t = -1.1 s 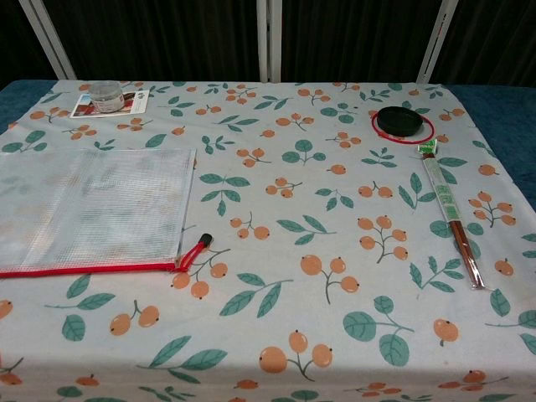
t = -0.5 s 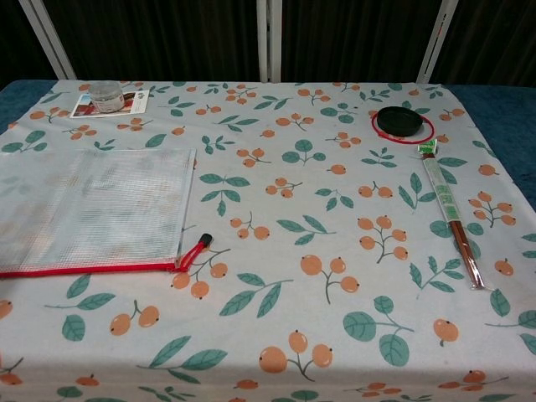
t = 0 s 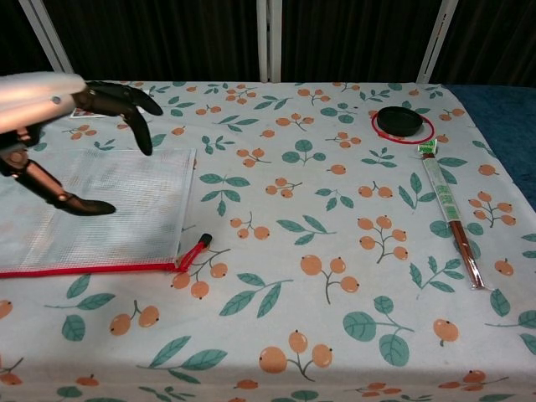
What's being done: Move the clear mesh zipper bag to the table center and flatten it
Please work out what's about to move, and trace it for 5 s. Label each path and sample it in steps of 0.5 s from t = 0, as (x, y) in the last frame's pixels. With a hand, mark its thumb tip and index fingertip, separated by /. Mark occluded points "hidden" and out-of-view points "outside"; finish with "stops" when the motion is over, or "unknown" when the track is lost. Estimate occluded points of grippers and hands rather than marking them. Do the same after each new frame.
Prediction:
clear mesh zipper bag: (74, 209) (74, 209) (74, 209) (74, 209) (74, 209) (74, 209) (76, 198) (87, 192) (89, 187) (89, 185) (89, 180)
left robot hand: (114, 209)/(148, 153) (184, 258)/(207, 214) (192, 272)/(205, 235) (190, 275)/(199, 246) (201, 272)/(201, 256) (205, 256)/(202, 248) (198, 162)/(194, 152) (190, 88)/(181, 75) (171, 64)/(162, 50) (151, 52)/(144, 39) (136, 50)/(129, 37)
right robot hand: outside outside outside outside outside outside outside (418, 101)/(417, 40) (245, 113)/(191, 68) (195, 119)/(158, 80) (174, 117)/(155, 84)

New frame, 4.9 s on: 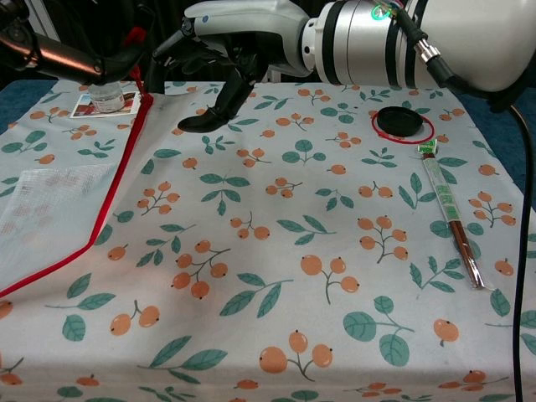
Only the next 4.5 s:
clear mesh zipper bag: (89, 183) (90, 167) (142, 140) (158, 108) (174, 84) (199, 73) (211, 66) (219, 89) (239, 173) (254, 200)
left robot hand: (142, 48)/(135, 34) (112, 59)/(105, 46) (107, 84)/(96, 73) (123, 131)/(115, 121) (115, 183)/(109, 174) (85, 212)/(80, 202) (68, 218)/(64, 208) (50, 208)/(54, 154) outside outside
right robot hand: (178, 126)/(154, 90) (158, 78)/(157, 60) (159, 28)/(159, 16) (160, 1)/(164, 0) outside outside outside outside (312, 147)/(307, 141) (411, 208)/(372, 148)

